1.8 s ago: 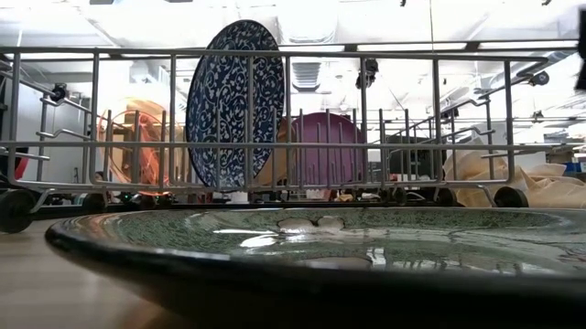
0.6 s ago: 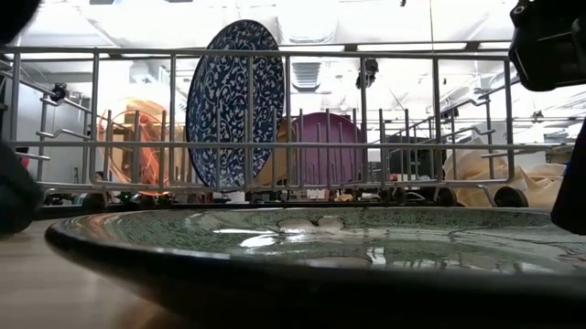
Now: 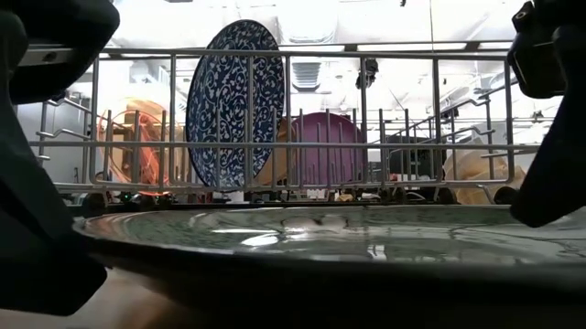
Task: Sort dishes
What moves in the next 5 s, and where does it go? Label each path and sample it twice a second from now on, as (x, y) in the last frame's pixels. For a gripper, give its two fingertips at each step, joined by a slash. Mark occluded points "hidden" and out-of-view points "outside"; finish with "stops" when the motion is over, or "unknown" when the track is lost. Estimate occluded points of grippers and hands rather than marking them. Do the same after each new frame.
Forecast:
green floral plate: (380, 261) (366, 258) (389, 224) (396, 66) hidden (394, 0) (388, 2) (370, 13) (383, 5) (364, 38) (360, 73)
robot's left gripper: (83, 286)/(83, 286) (84, 298)/(84, 298) outside outside outside outside outside outside outside stops
robot's right gripper: (512, 225)/(541, 262) (470, 235)/(475, 242) (470, 118)/(470, 119) (450, 18)/(450, 18) outside outside outside outside outside outside (364, 13)/(364, 13)

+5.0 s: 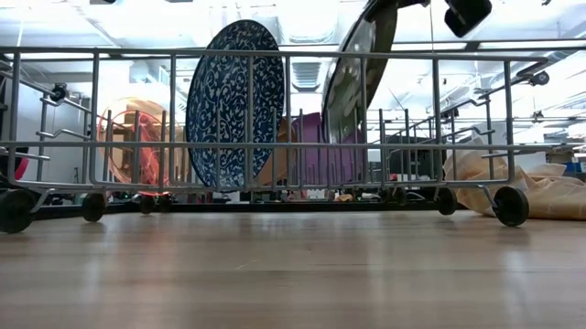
green floral plate: (360, 73) (350, 103) (346, 104) stops
robot's right gripper: (364, 13)/(364, 13) (351, 47)/(351, 47) (348, 51)/(341, 43) (352, 54)/(336, 36) (355, 59)/(334, 35) (386, 65)/(360, 40) outside outside outside outside outside

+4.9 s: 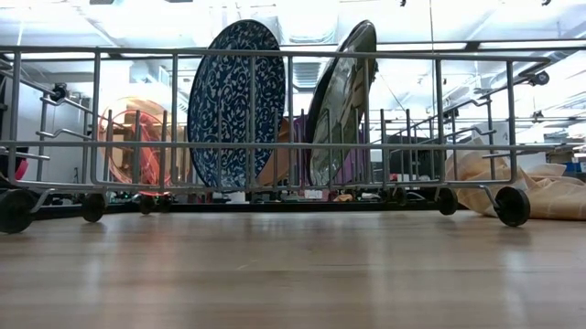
robot's left gripper: outside outside outside outside outside outside (130, 32)/(130, 32) (113, 62)/(113, 62) (131, 94)/(131, 94) stops
robot's right gripper: outside outside outside outside (487, 34)/(485, 35) (489, 56)/(487, 57) (493, 73)/(493, 74) stops

